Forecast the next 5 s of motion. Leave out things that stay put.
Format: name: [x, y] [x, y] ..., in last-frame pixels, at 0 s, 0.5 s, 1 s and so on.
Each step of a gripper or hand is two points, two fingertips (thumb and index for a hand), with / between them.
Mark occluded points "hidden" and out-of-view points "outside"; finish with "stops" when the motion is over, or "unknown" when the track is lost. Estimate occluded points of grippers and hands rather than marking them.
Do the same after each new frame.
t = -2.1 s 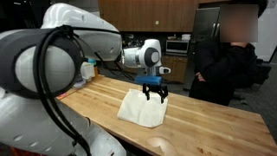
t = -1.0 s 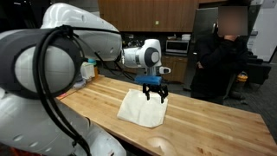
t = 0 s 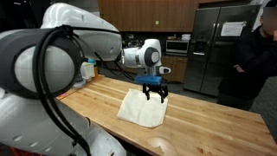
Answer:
human hand on the left: [238, 65]/[245, 71] [260, 68]/[268, 74] outside outside outside outside outside outside outside outside outside
gripper: [162, 103]/[149, 100] [162, 103]/[149, 100] [161, 99]/[148, 96] [162, 97]/[150, 94] [167, 97]/[156, 94] [172, 100]/[161, 96] [174, 101]/[162, 97] [176, 102]/[163, 100] [176, 103]/[164, 100] [177, 102]/[164, 100] [180, 102]/[167, 100]

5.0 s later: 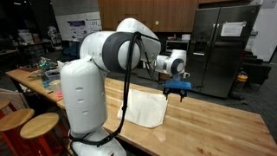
gripper: [180, 102]/[167, 100] [178, 103]/[166, 101] [176, 106]/[165, 103] [174, 107]/[163, 104] [171, 107]/[161, 104] [164, 106]/[155, 103] [167, 105]/[157, 102] [170, 107]/[160, 104] [170, 108]/[160, 105] [166, 108]/[162, 107] [162, 107]/[162, 107]

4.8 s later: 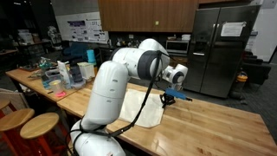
cream cloth: [141, 108] [140, 108] [146, 107] [153, 104] [148, 103] [141, 101] [136, 104] stops
gripper: [163, 108]/[163, 108] [162, 106]/[161, 106] [166, 101]/[166, 101] [171, 93]/[171, 92] [159, 83]/[159, 83] [138, 88]/[138, 88] [129, 96]/[128, 96] [130, 98]/[123, 97] [133, 91]/[123, 91] [134, 91]/[125, 90] [136, 93]/[128, 91]

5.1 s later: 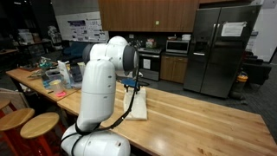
gripper: [136, 94]/[128, 92] [133, 96]/[125, 92] [125, 97]/[117, 93] [125, 94]/[115, 93] [127, 88]/[117, 89] [131, 91]/[122, 92] [131, 92]/[123, 93] [130, 92]/[121, 92] [130, 94]/[122, 94] [128, 95]/[125, 94] [125, 94]/[124, 94]

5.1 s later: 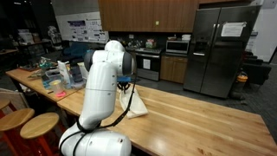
cream cloth: [132, 102] [129, 99] [125, 97] [127, 104] [128, 112] [129, 114] [128, 107] [126, 103] [122, 104] [118, 105] [119, 107]
gripper: [125, 93]/[123, 93] [119, 87]/[118, 87] [116, 83]/[115, 83] [119, 82]/[118, 82] [122, 89]/[121, 88] [126, 95]/[125, 95] [125, 89]/[124, 89] [121, 82]/[120, 82] [114, 85]/[112, 85] [105, 90]/[104, 91] [108, 89]/[102, 92]

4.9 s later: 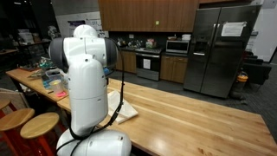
cream cloth: [119, 107] [119, 107] [119, 107] [119, 107] [119, 107] [119, 107] [119, 107] [119, 107] [119, 107] [121, 106] [123, 103]
gripper: [107, 90]/[103, 92] [113, 85]/[103, 90] [123, 90]/[113, 93] [123, 95]/[112, 96] [122, 99]/[112, 99] [123, 103]/[112, 102] [123, 105]/[113, 104] [123, 104]/[113, 104] [124, 104]/[115, 103] [129, 101]/[120, 102] [132, 95]/[125, 98]

